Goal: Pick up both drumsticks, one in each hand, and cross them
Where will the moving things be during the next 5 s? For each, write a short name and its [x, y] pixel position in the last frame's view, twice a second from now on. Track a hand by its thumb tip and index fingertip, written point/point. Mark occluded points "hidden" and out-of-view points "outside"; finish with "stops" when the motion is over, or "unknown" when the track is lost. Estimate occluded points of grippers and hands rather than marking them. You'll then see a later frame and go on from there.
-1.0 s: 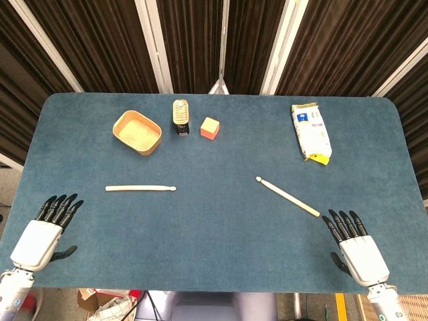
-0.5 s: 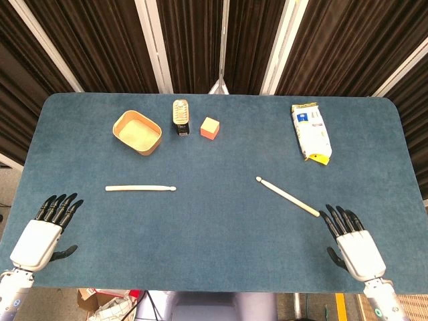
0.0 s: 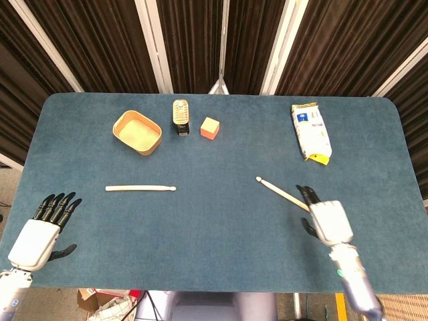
wooden drumstick: [288, 197] [288, 197] [288, 197] [288, 197] [288, 197] [289, 198] [288, 199] [286, 197] [279, 190] [280, 185] [282, 184]
left hand: [76, 245]/[82, 199] [74, 245]/[80, 199] [75, 245]/[80, 199] [75, 245]/[81, 199] [76, 244]/[80, 198] [76, 244]/[80, 198] [75, 244]/[80, 198] [76, 243]/[81, 197] [78, 239]/[83, 194] [103, 209]/[111, 175] [129, 193]/[135, 175]
right hand: [302, 219]/[297, 186] [280, 213]/[274, 190] [286, 203]/[284, 185] [294, 207]/[292, 189] [299, 210]/[297, 193] [299, 210]/[297, 196] [299, 209]/[297, 198] [296, 209]/[294, 197] [290, 204]/[289, 192] [291, 198]/[290, 187] [293, 197]/[293, 186]

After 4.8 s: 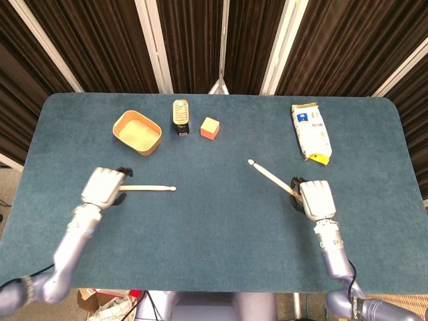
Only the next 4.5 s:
wooden drumstick: [282, 185] [283, 184] [283, 184] [284, 184] [285, 183] [284, 183] [278, 180] [260, 165] [251, 157] [250, 160]
wooden drumstick: [140, 188] [140, 188] [140, 188] [140, 188] [141, 190] [144, 184] [160, 172] [195, 164] [218, 162] [215, 156]
left hand: [125, 194]/[132, 175] [134, 192]/[140, 176] [126, 192]/[130, 178] [127, 193]/[131, 181] [130, 194]/[133, 184] [135, 190]/[137, 180] [150, 179]/[152, 170] [183, 172]/[185, 162] [205, 171]/[207, 160] [203, 164]/[204, 154]
right hand: [293, 197]/[292, 187] [294, 197]/[294, 186] [294, 197]/[294, 186] [295, 197]/[294, 186] [295, 196]/[295, 186] [296, 196]/[295, 186] [289, 193]/[289, 182] [272, 179]/[272, 167] [259, 169]/[260, 157] [261, 175]/[262, 163]

